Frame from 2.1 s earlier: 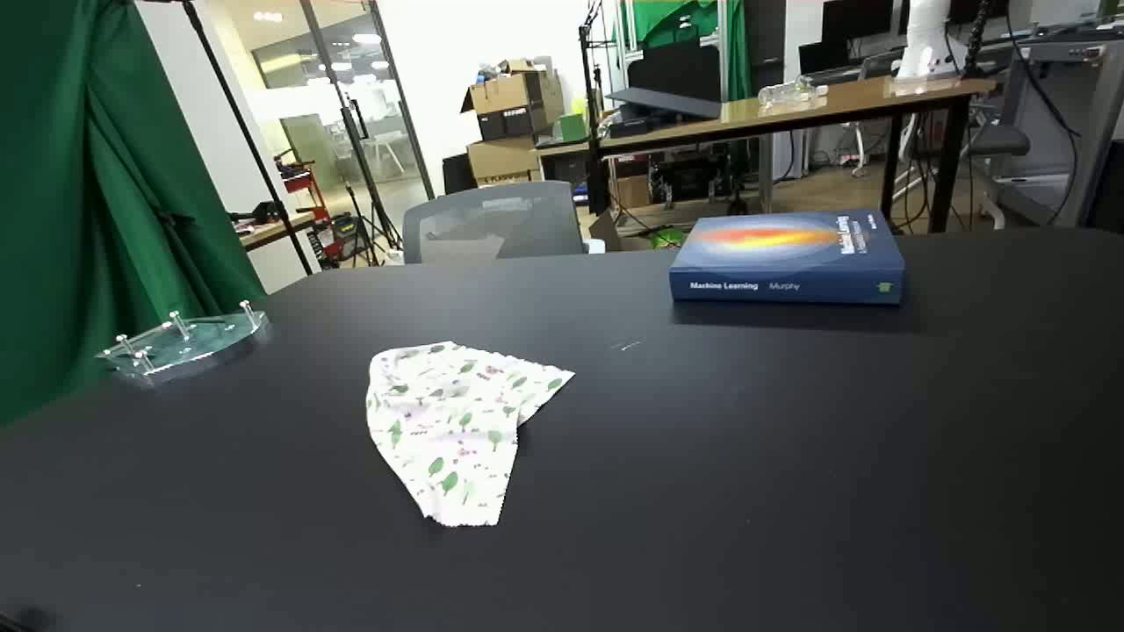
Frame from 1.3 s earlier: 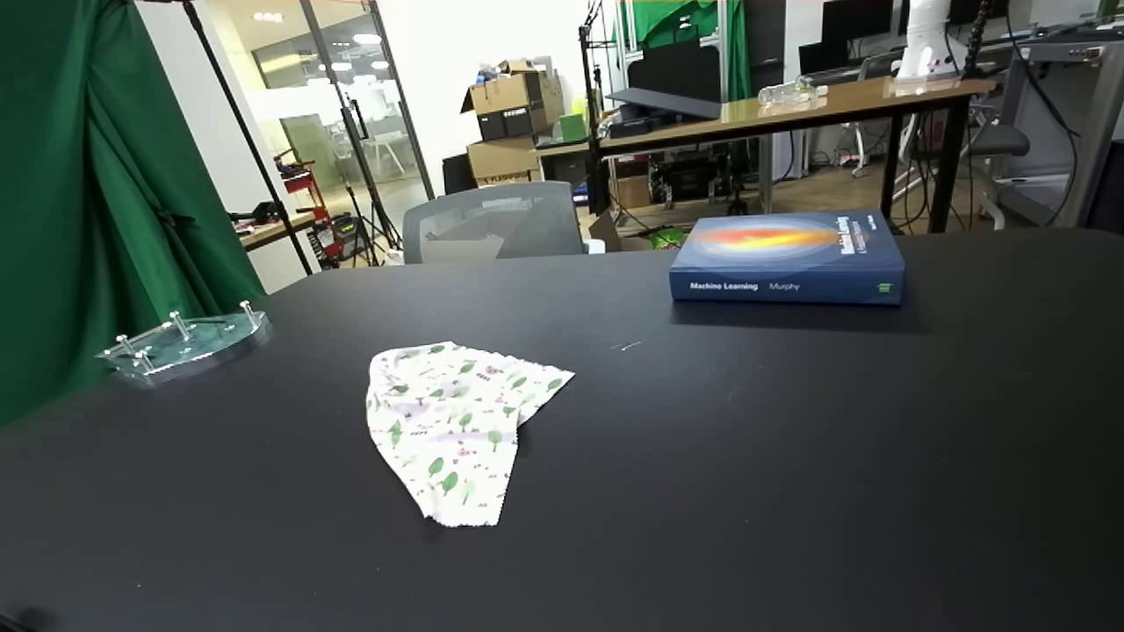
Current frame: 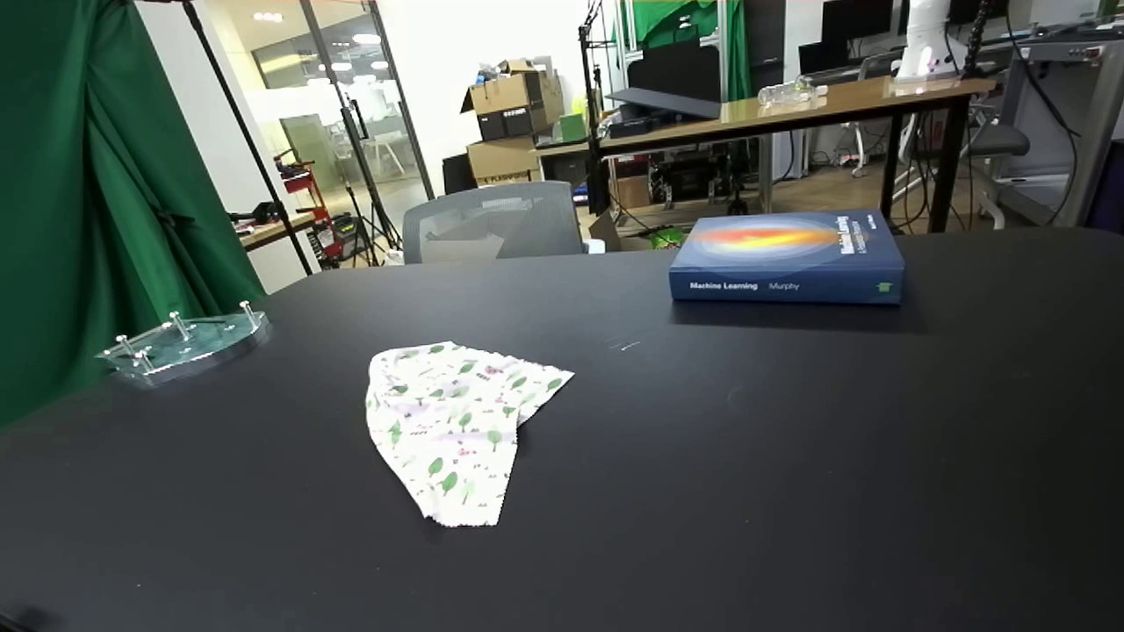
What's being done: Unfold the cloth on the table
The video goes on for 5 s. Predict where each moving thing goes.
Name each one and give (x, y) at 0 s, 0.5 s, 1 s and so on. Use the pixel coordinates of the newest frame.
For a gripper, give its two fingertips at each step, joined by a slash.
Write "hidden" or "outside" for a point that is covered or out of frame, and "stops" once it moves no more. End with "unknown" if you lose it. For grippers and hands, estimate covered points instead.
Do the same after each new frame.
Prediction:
gripper: outside outside (504, 128)/(430, 134) (540, 195)/(474, 190) (561, 236)/(492, 229) (577, 308)/(515, 296) (553, 331)/(498, 318) (529, 363)/(481, 343) (527, 381)/(495, 365) (524, 376)/(518, 373) (516, 352)/(515, 352)

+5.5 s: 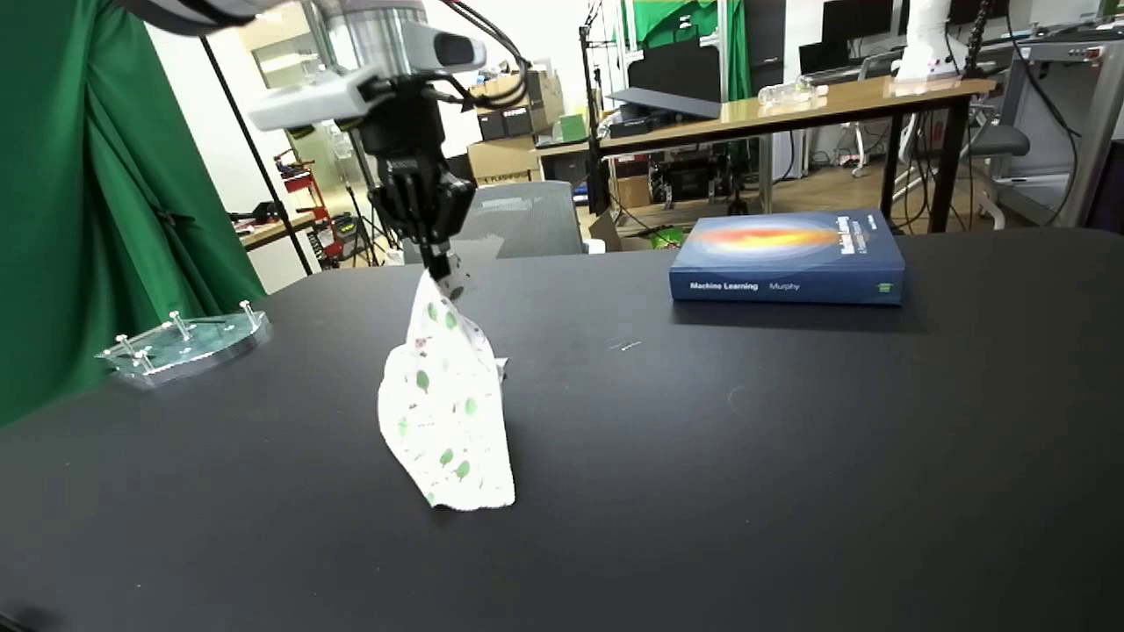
white leaf-patterned cloth: (446, 404) (371, 327) (296, 250) (363, 263) (468, 347) (532, 359) (569, 371) (576, 388) stops
gripper: (440, 275)/(440, 275) (317, 170)/(316, 171) (221, 44)/(220, 45) (298, 63)/(297, 63) (456, 195)/(455, 195) (552, 189)/(551, 189) (614, 188)/(601, 176) (560, 223)/(532, 200) (482, 305)/(456, 278) (478, 379)/(453, 345) (503, 416)/(480, 381)

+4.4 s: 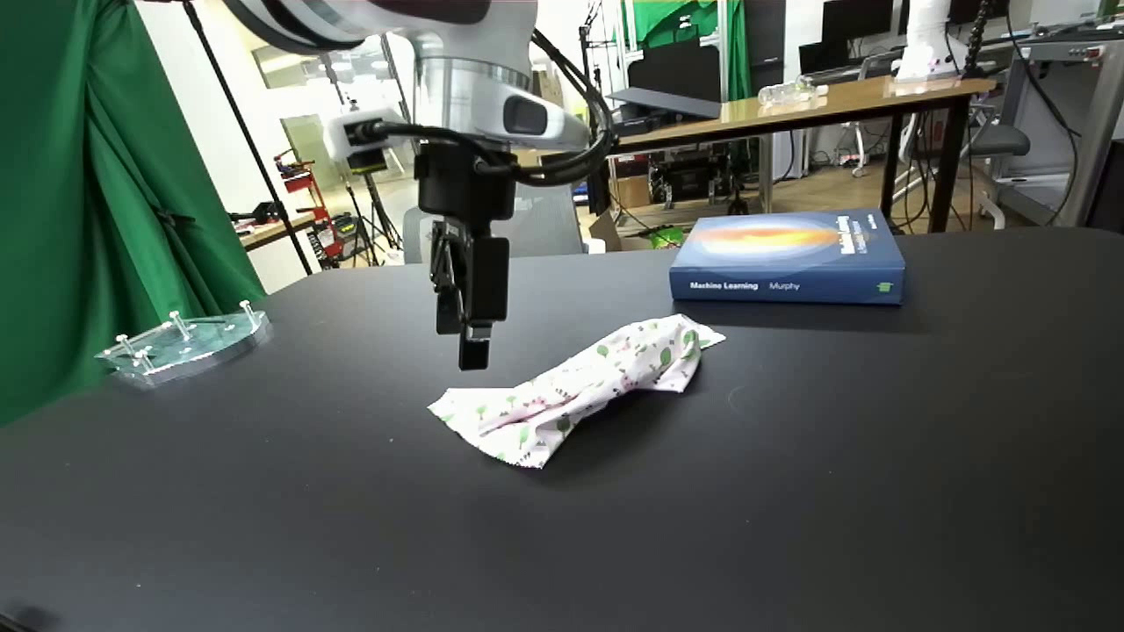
gripper: (474, 367)/(449, 335) (499, 411)/(474, 373) (512, 428)/(500, 408) (518, 417)/(517, 416) (532, 406)/(515, 387) (526, 402)/(501, 376) (516, 400)/(510, 393) (514, 397)/(513, 397) (520, 410)/(506, 394) (524, 425)/(506, 405) (517, 414)/(516, 412)

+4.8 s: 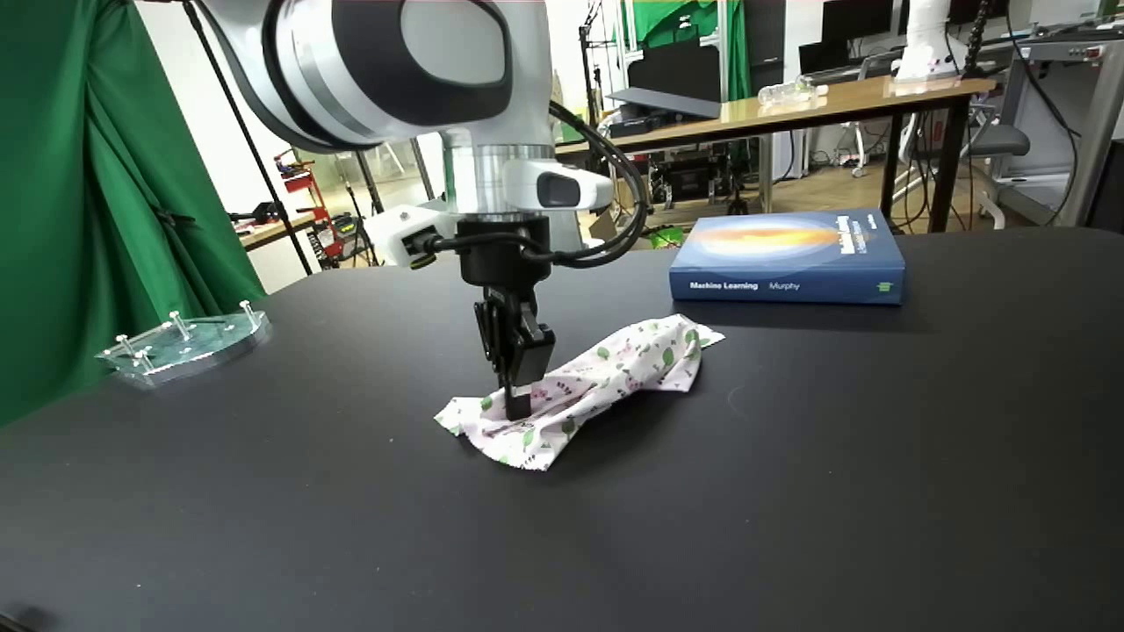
white leaf-patterned cloth: (580, 390) (574, 382) (564, 368) (526, 341) (497, 375) (494, 384) (474, 384) (453, 384) (441, 385) stops
gripper: (519, 417)/(513, 410) (522, 414)/(520, 413) (509, 330)/(506, 330) (466, 265)/(464, 267) (420, 329)/(417, 330) (416, 330)/(413, 331) (372, 351)/(369, 352) (360, 356)/(358, 356) (359, 356)/(356, 356) (368, 357)/(346, 360) (386, 308)/(332, 319)

